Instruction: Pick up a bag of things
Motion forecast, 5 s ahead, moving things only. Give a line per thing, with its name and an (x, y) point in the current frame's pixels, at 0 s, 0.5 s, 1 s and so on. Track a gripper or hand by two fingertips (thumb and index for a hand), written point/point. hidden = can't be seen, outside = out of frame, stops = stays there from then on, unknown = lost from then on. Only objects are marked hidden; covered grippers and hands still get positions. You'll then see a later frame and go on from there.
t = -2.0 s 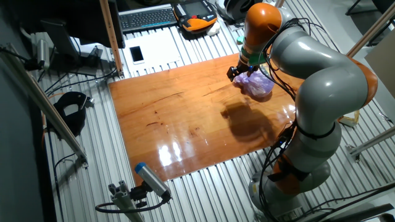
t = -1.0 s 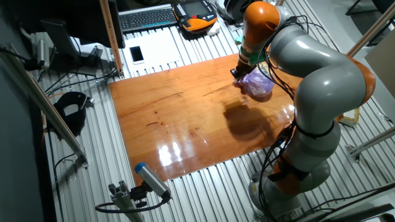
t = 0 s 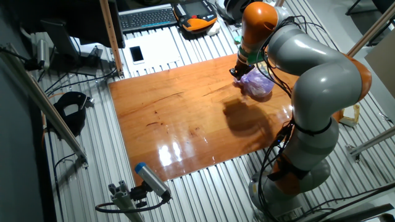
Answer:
gripper: (237, 78)/(237, 78) (235, 80)/(235, 80) (235, 81)/(235, 81) (234, 82)/(234, 82) (232, 81)/(237, 82) (235, 79)/(241, 81) (237, 79)/(245, 83) (241, 79)/(246, 82) stops

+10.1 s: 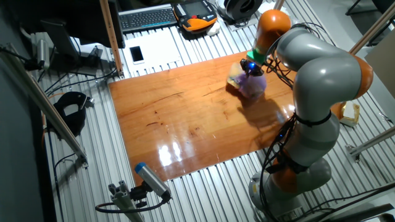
purple plastic bag of items: (248, 80) (245, 81) (241, 82) (239, 84) (238, 86) (235, 88) (232, 89) (231, 89) stops
human hand: outside outside outside (131, 9)/(129, 10) (137, 7)/(135, 10) (146, 2)/(144, 6) (145, 1)/(141, 3) (143, 4)/(140, 8) (144, 9)/(142, 14) (147, 11)/(148, 17) (157, 7)/(158, 14)
gripper: (245, 76)/(246, 76) (247, 74)/(247, 75) (246, 74)/(247, 74) (246, 75)/(247, 75) (244, 76)/(245, 76) (241, 79)/(242, 79) (239, 80)/(240, 80) stops

